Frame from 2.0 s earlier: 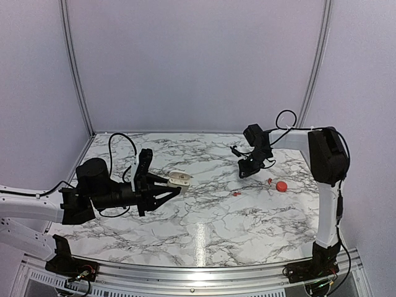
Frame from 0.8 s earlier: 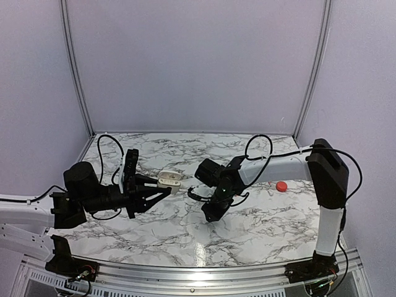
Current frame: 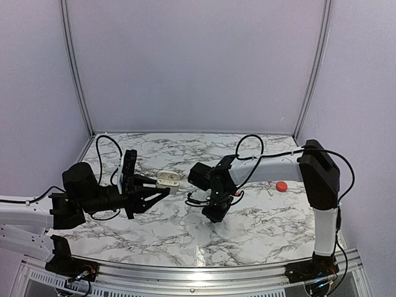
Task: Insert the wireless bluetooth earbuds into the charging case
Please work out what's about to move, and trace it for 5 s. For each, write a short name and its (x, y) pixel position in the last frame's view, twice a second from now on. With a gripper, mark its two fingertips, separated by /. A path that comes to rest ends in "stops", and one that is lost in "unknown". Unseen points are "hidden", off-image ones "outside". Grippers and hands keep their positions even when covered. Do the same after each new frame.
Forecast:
white charging case: (168, 182) (166, 181) (161, 176) (158, 171) (156, 165) (154, 161) stops
white earbud: hidden hidden hidden (186, 150) (175, 149) (168, 149) (164, 149) (161, 149) stops
robot's left gripper: (166, 185)/(167, 191) (165, 184)/(166, 190) (159, 179)/(161, 186) (156, 174)/(159, 181) (154, 166)/(156, 173) stops
robot's right gripper: (214, 222)/(217, 217) (214, 218)/(217, 215) (199, 163)/(202, 160) (187, 154)/(189, 150) (173, 148)/(175, 144) (166, 155)/(168, 151) (164, 153)/(166, 150) (158, 153)/(161, 150) (159, 154)/(162, 151) (160, 155)/(163, 152) (157, 156)/(160, 153)

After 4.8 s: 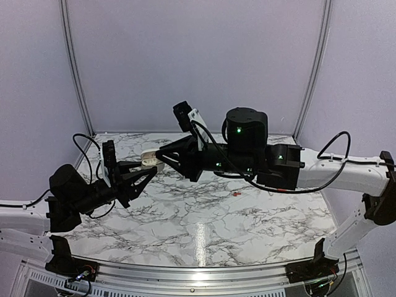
white charging case: (153, 161) (153, 161) (152, 161) (152, 160) (155, 165) (157, 171) stops
white earbud: (158, 151) (160, 153) (161, 154) (161, 157) (164, 164) (166, 170) (166, 170) (164, 171) hidden (165, 170) (165, 169)
robot's left gripper: (152, 164)/(155, 170) (153, 165)/(155, 171) (152, 165)/(155, 171) (151, 162)/(154, 169) (154, 170)/(156, 177) (157, 175)/(158, 182) (158, 175)/(159, 182) (159, 175)/(160, 182) (159, 175)/(160, 182) (160, 173)/(161, 179) (159, 172)/(161, 178)
robot's right gripper: (157, 155)/(160, 152) (159, 157)/(162, 154) (160, 158)/(163, 155) (157, 166)/(166, 157) (176, 155)/(186, 137) (170, 174)/(177, 153) (168, 172)/(176, 152) (164, 172)/(173, 152) (162, 171)/(171, 153) (195, 142)/(202, 130) (246, 168)/(258, 168)

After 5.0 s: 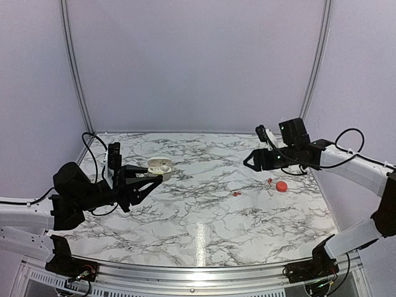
robot's right gripper: (244, 163)/(256, 162) (263, 189)/(276, 190) (265, 191)/(277, 192) (266, 193)/(275, 194) (266, 192)/(274, 192) (267, 192)/(272, 192) (261, 194)/(265, 194) (229, 188)/(232, 187) (198, 213)/(200, 210) (195, 216)/(200, 210) (196, 219)/(199, 212)

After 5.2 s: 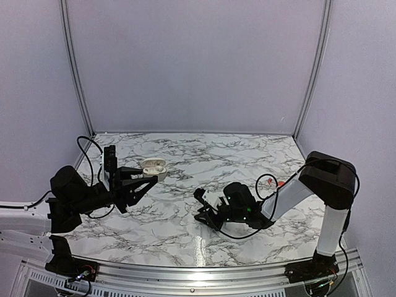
white charging case: (154, 170) (157, 177) (160, 185) (164, 194) (168, 203) (169, 205) stops
white earbud: (159, 169) (162, 178) (165, 186) (169, 196) (173, 205) (174, 207) hidden hidden hidden hidden hidden
white earbud: hidden hidden (199, 189) (190, 192) (181, 195) (178, 198) hidden hidden hidden hidden hidden
robot's left gripper: (154, 173)/(155, 179) (155, 174)/(157, 181) (158, 187)/(160, 194) (162, 197)/(163, 205) (166, 205)/(167, 212) (167, 205)/(168, 213) stops
robot's right gripper: (196, 218)/(199, 212) (198, 215)/(200, 211) (199, 193)/(201, 189) (186, 193)/(188, 187) (180, 199)/(182, 193) (178, 203)/(180, 197) (175, 208)/(176, 202) (172, 207)/(174, 201) (170, 208)/(172, 202) stops

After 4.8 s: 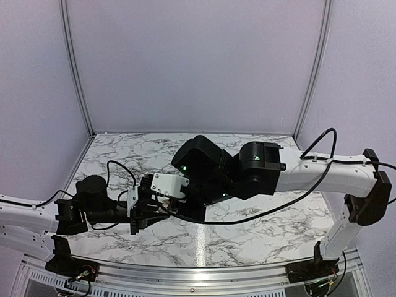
white charging case: (169, 207) (169, 207) (167, 199) (158, 184) (148, 173) (146, 172) (145, 172) (144, 172) (144, 173) stops
white earbud: hidden hidden hidden (163, 184) (153, 172) (150, 171) (150, 171) (149, 172) (148, 172) stops
white earbud: hidden hidden hidden (179, 280) (179, 280) hidden hidden hidden hidden hidden (202, 228)
robot's left gripper: (168, 208)/(169, 216) (168, 209)/(169, 216) (166, 204)/(168, 211) (154, 183)/(157, 189) (145, 176)/(149, 181) (143, 175)/(147, 180) (143, 176)/(147, 180) (142, 176)/(146, 180) (142, 176)/(146, 181) (141, 175)/(145, 180) (139, 177)/(143, 181)
robot's right gripper: (170, 209)/(171, 202) (166, 207)/(168, 199) (169, 208)/(173, 190) (183, 227)/(186, 208) (180, 274)/(177, 262) (180, 286)/(177, 278) (182, 283)/(179, 275) (180, 284)/(176, 276) (179, 282)/(177, 277) (179, 242)/(180, 237) (204, 227)/(206, 225)

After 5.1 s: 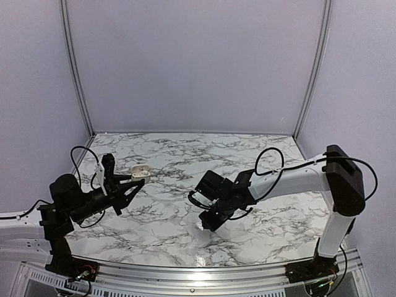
white charging case: (140, 174) (139, 173) (139, 173) (139, 173) (140, 174) (140, 174) (141, 175) (142, 174) (142, 169) (141, 166) (139, 165)
robot's left gripper: (139, 178)/(142, 182) (137, 177)/(141, 181) (137, 177)/(141, 182) (138, 178)/(141, 182) (138, 178)/(142, 183) (138, 178)/(142, 183) (139, 179)/(142, 183) (140, 178)/(143, 183) (140, 172)/(144, 176) (140, 169)/(143, 175) (138, 164)/(141, 170)
robot's right gripper: (205, 226)/(208, 224) (203, 222)/(212, 216) (207, 226)/(212, 219) (206, 222)/(210, 216) (208, 220)/(212, 214) (210, 222)/(213, 216) (211, 221)/(213, 218) (199, 193)/(202, 190) (174, 144)/(177, 141) (137, 151)/(140, 146) (129, 157)/(133, 153)

